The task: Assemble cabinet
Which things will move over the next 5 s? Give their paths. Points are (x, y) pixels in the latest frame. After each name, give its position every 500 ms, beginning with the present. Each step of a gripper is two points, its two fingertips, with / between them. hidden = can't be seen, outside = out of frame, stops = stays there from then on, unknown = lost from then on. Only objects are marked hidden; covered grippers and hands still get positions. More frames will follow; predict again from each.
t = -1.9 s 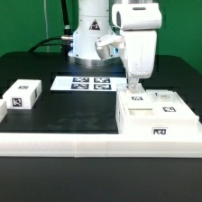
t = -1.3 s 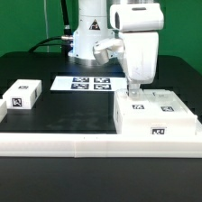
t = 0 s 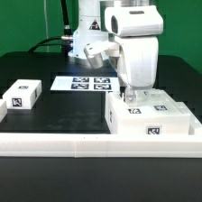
gripper: (128, 101)/(125, 98) (131, 106)/(122, 94) (132, 108)/(121, 93) (127, 84)/(126, 74) (131, 86)/(133, 76) (121, 84)/(136, 76) (116, 84)/(145, 78) (117, 86)/(154, 82) (114, 88)/(152, 85) (111, 102)/(148, 99) (111, 104)/(147, 101)

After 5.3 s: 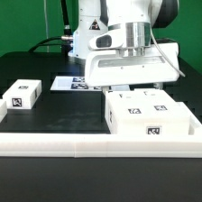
white cabinet body: (146, 113) (146, 113) (145, 113) (142, 112) (143, 110) (148, 102) (149, 99) (151, 96) (152, 95) (151, 96) (151, 97)
white cabinet door: (131, 106) (131, 106) (130, 106) (127, 106) (128, 104) (134, 94) (137, 93) (140, 92) (141, 91) (139, 95) (136, 101)
white cabinet door: (157, 103) (157, 103) (156, 103) (153, 103) (155, 101) (162, 93) (164, 92) (167, 90) (169, 90) (168, 94) (167, 101)
gripper: (114, 107)/(151, 104) (113, 109)/(149, 106) (114, 109)/(140, 108) (122, 109)/(131, 108) (122, 108)/(131, 108) (127, 80)/(137, 80) (127, 82)/(136, 82) (131, 66)/(140, 66) (137, 61)/(144, 60) (137, 58)/(143, 57) (139, 56)/(144, 56)

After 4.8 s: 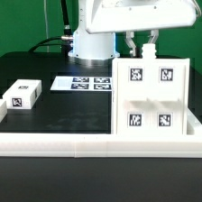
white cabinet door: (136, 98) (137, 105) stops
white cabinet door: (166, 99) (168, 105) stops
gripper: (139, 56)/(144, 56) (137, 55)/(141, 54) (127, 56)/(152, 54) (112, 60)/(152, 57) (99, 62)/(139, 58) (91, 62)/(130, 59) (54, 71)/(91, 70) (38, 70)/(74, 70) (12, 75)/(48, 75) (7, 83)/(42, 83) (6, 89)/(40, 89)

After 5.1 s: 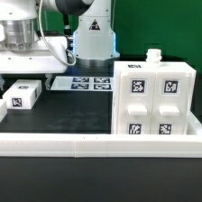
white cabinet door: (137, 106) (137, 106) (137, 106) (137, 106) (137, 106) (137, 106) (137, 106) (137, 106) (137, 106) (138, 106) (141, 107)
white cabinet top block: (22, 94) (24, 94) (31, 83) (48, 53) (71, 37) (98, 30) (125, 25) (140, 30) (147, 38) (158, 46) (161, 53)
gripper: (6, 90)/(41, 90) (12, 89)/(36, 89) (16, 80)/(40, 79) (35, 49)/(61, 48) (71, 28)/(100, 28) (76, 30)/(106, 30) (102, 22)/(134, 22) (125, 28)/(160, 27) (128, 34)/(163, 33) (137, 41)/(172, 40) (138, 49)/(173, 48)

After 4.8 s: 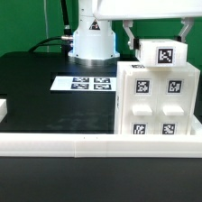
white cabinet top block: (161, 52) (161, 53) (161, 53) (159, 53) (155, 53) (156, 53) (159, 52) (163, 52) stops
gripper: (139, 48)/(174, 47) (139, 49)/(174, 48) (139, 49)/(175, 48) (140, 49)/(175, 48) (142, 48)/(178, 48) (148, 48)/(177, 49) (159, 48)/(178, 50) (166, 47)/(177, 51) (164, 35)/(183, 35) (162, 39)/(192, 41) (158, 40)/outside

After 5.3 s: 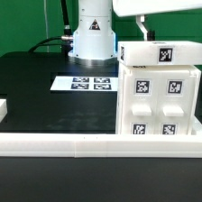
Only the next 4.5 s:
gripper: (154, 42)/outside (147, 43)/(197, 38) (152, 36)/(199, 29) (154, 42)/(189, 33) (161, 44)/(176, 35) (162, 44)/(165, 35) (167, 41)/(156, 33) (166, 44)/(153, 35) (160, 61)/(150, 50) (156, 60)/(150, 51)

